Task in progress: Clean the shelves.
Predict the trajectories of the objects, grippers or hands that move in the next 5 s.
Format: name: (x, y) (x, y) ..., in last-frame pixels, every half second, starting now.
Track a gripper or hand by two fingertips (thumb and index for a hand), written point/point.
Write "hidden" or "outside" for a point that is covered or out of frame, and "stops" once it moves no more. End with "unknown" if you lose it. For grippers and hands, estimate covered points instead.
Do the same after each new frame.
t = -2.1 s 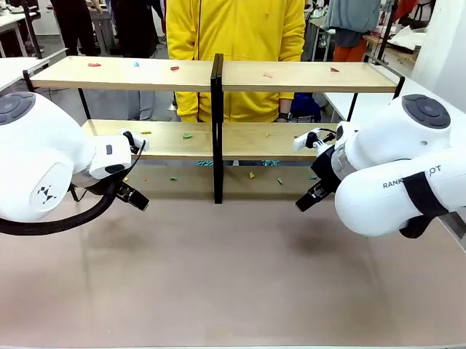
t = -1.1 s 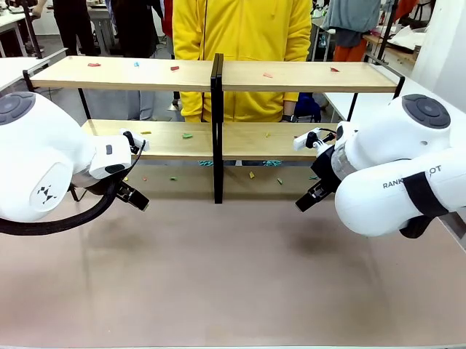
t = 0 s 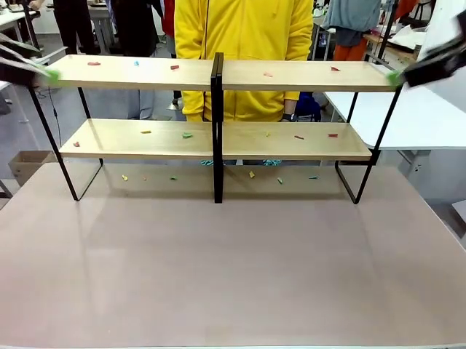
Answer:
turquoise microfiber duster: (208, 161) (208, 161) (231, 94) (253, 27) hidden hidden hidden hidden (178, 4) (175, 10) (174, 9)
hand on the left: (202, 144)/(198, 151) (202, 144)/(198, 151) (216, 88)/(216, 97) (229, 31)/(233, 42) outside outside outside outside (197, 5)/(212, 4) (199, 11)/(212, 6) (199, 10)/(212, 5)
robot's left gripper: (71, 89)/(47, 64) (41, 53)/(18, 29) (30, 35)/(9, 15) (40, 60)/(19, 47) (32, 62)/(7, 52) (32, 61)/(8, 51) (32, 61)/(8, 51) (32, 61)/(8, 51) (32, 61)/(8, 51) (32, 61)/(8, 51) (52, 51)/(38, 59)
robot's right gripper: (417, 68)/(382, 88) (384, 90)/(353, 108) (391, 73)/(358, 88) (388, 76)/(356, 92) (385, 82)/(354, 98) (385, 85)/(354, 99) (384, 86)/(353, 97) (389, 82)/(357, 87) (396, 74)/(363, 79) stops

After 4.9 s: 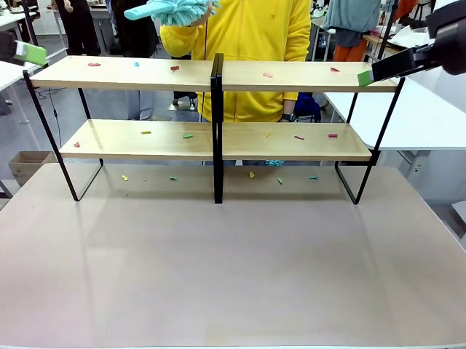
turquoise microfiber duster: (174, 9) (174, 6) (173, 2) (177, 3) (178, 7) (180, 7) (183, 1) hidden hidden hidden hidden
hand on the left: (199, 10)/(212, 6) (198, 7)/(211, 4) (199, 5)/(212, 2) (201, 6)/(215, 4) (203, 8)/(216, 5) (205, 7)/(218, 6) (215, 26)/(223, 28) (236, 126)/(229, 134) (205, 147)/(201, 158) (200, 153)/(197, 164) (206, 146)/(203, 156)
hand on the right: (280, 144)/(282, 153) (280, 144)/(282, 153) (280, 144)/(282, 153) (280, 144)/(283, 153) (282, 144)/(285, 153) (285, 144)/(288, 153) (290, 144)/(293, 153) (288, 144)/(291, 154) (285, 152)/(288, 162) (285, 157)/(288, 165) (285, 150)/(288, 159)
robot's left gripper: (42, 57)/(24, 56) outside/(102, 19) outside/(121, 19) outside/(152, 29) outside/(162, 15) outside/(170, 11) outside/(167, 0) outside outside outside outside

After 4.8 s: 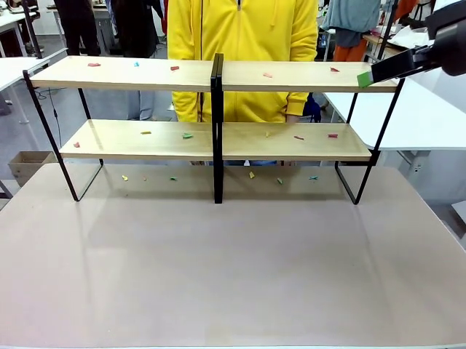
turquoise microfiber duster: hidden (11, 71) (49, 238) (55, 233) (99, 222) (122, 211) (144, 201) (158, 193) (157, 188) (159, 193) (151, 196)
turquoise microfiber duster: hidden (227, 153) (253, 91) (234, 98) (253, 105) (283, 109) (313, 113) (333, 111) (336, 102) (310, 99) (278, 106)
yellow paper scrap: (267, 135) (267, 135) (267, 135) (267, 135) (267, 135) hidden hidden hidden (372, 187) stops
red paper scrap: (333, 135) (333, 135) (333, 135) (333, 135) (333, 135) hidden hidden hidden (343, 189) stops
hand on the left: (202, 153)/(199, 164) (213, 135)/(208, 144) (219, 62)/(214, 70) (244, 63)/(237, 70) (264, 65)/(258, 73) (284, 75)/(278, 83) (304, 84)/(298, 93) (311, 88)/(307, 97) (301, 85)/(299, 94) (273, 84)/(270, 93) (249, 91)/(247, 101)
hand on the right: (282, 154)/(285, 164) (289, 143)/(293, 153) (301, 142)/(305, 152) (299, 142)/(303, 151) (303, 142)/(307, 151) (304, 142)/(308, 151) stops
robot's left gripper: outside outside outside outside (33, 247)/(31, 245) (115, 229)/(111, 228) (143, 225)/(138, 224) (146, 219)/(141, 219) (157, 208)/(153, 209) (146, 222)/(142, 222) (149, 229)/(144, 229)

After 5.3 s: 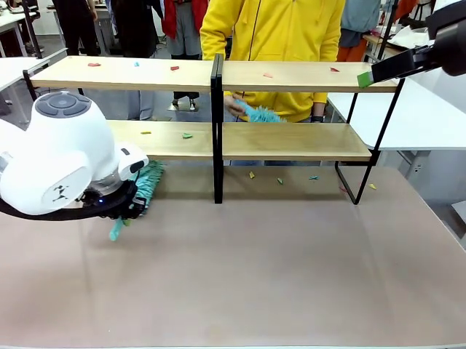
turquoise microfiber duster: (138, 195) (112, 200) (88, 208) (53, 220) (23, 225) (31, 197) (43, 205) (47, 217) hidden hidden hidden
turquoise microfiber duster: (259, 119) (236, 146) hidden hidden hidden (250, 92) (256, 24) (268, 48) (316, 46) (327, 48) (350, 36)
yellow paper scrap: hidden hidden hidden hidden hidden (114, 202) (127, 212) hidden (127, 212) stops
hand on the left: (242, 102)/(243, 113) (229, 130)/(226, 139) (215, 142)/(210, 151) (208, 145)/(204, 154) (212, 134)/(208, 143) (234, 77)/(229, 87) (243, 12)/(238, 25) (266, 20)/(259, 26) (302, 23)/(296, 31) (313, 25)/(307, 33) (324, 23)/(320, 31)
hand on the right: (308, 142)/(312, 151) (305, 142)/(309, 151) (298, 146)/(301, 156) (296, 148)/(299, 158) (296, 145)/(299, 155) (295, 142)/(299, 151) (304, 141)/(308, 151) (307, 141)/(311, 151) stops
robot's left gripper: (130, 223)/(125, 223) (100, 232)/(95, 231) (87, 241)/(81, 241) (13, 256)/(6, 254) outside outside outside outside outside outside outside

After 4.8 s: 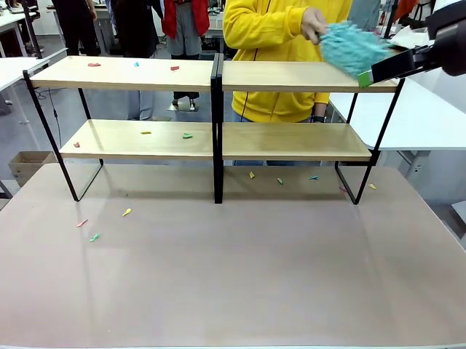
turquoise microfiber duster: hidden (11, 36) (63, 254) (78, 308) (176, 258) (263, 281) (262, 275) (267, 249) (265, 229) (257, 213) (252, 204)
turquoise microfiber duster: (347, 46) (355, 22) (315, 88) hidden hidden hidden hidden (218, 15) (204, 21) (188, 32) (159, 38)
pink paper scrap: hidden (372, 171) (377, 179) stops
yellow paper scrap: (252, 174) (252, 174) (252, 174) (252, 174) (252, 174) (252, 174) (252, 174) (252, 174) (253, 167) (253, 162) hidden
hand on the left: (325, 25)/(321, 33) (322, 18)/(317, 28) (286, 71)/(282, 80) (230, 127)/(226, 136) (211, 143)/(207, 152) (210, 143)/(206, 152) (209, 119)/(205, 128) (201, 23)/(197, 32) (198, 2)/(191, 9) (194, 6)/(184, 11) (172, 11)/(161, 14)
hand on the right: (309, 142)/(313, 151) (310, 142)/(314, 151) (310, 142)/(313, 151) (301, 143)/(304, 152) (298, 148)/(300, 158) (298, 149)/(301, 159) (298, 143)/(301, 152) (304, 140)/(307, 150) (298, 139)/(302, 148) (291, 138)/(295, 148) (288, 139)/(292, 148)
robot's left gripper: outside outside outside outside (102, 294)/(103, 295) (232, 332)/(228, 333) (232, 320)/(228, 321) (260, 294)/(255, 295) (282, 265)/(277, 267) (274, 253)/(269, 255) (267, 235)/(263, 237)

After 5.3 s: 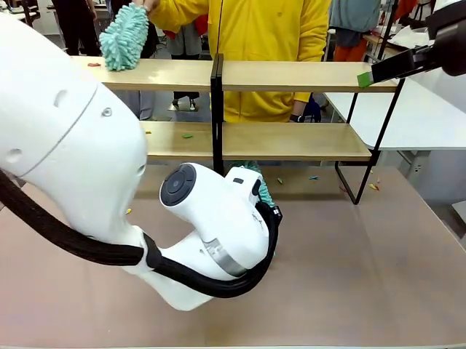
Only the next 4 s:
turquoise microfiber duster: (255, 204) (260, 204) (276, 206) (285, 207) (286, 207) (285, 205) (287, 204) (292, 202) (302, 189)
turquoise microfiber duster: (127, 33) (95, 31) (92, 27) (134, 15) (189, 122) (202, 152) (198, 143) (192, 96) hidden
hand on the left: (147, 7)/(137, 9) (124, 7)/(114, 8) (119, 9)/(110, 11) (128, 9)/(120, 17) (179, 98)/(173, 106) (192, 128)/(187, 135) (185, 117)/(182, 125) (174, 60)/(170, 67) (160, 55)/(152, 59)
hand on the right: (286, 140)/(290, 149) (285, 141)/(288, 151) (285, 141)/(288, 151) (284, 141)/(288, 151) (278, 142)/(281, 151) (276, 145)/(279, 155) (277, 145)/(280, 154) (278, 141)/(281, 150) outside
robot's left gripper: (274, 233)/(270, 235) (277, 240)/(273, 242) (291, 246)/(287, 248) (302, 252)/(298, 253) (301, 250)/(296, 251) (301, 249)/(296, 250) (299, 250)/(295, 251) (304, 244)/(299, 245) (304, 241)/(299, 242)

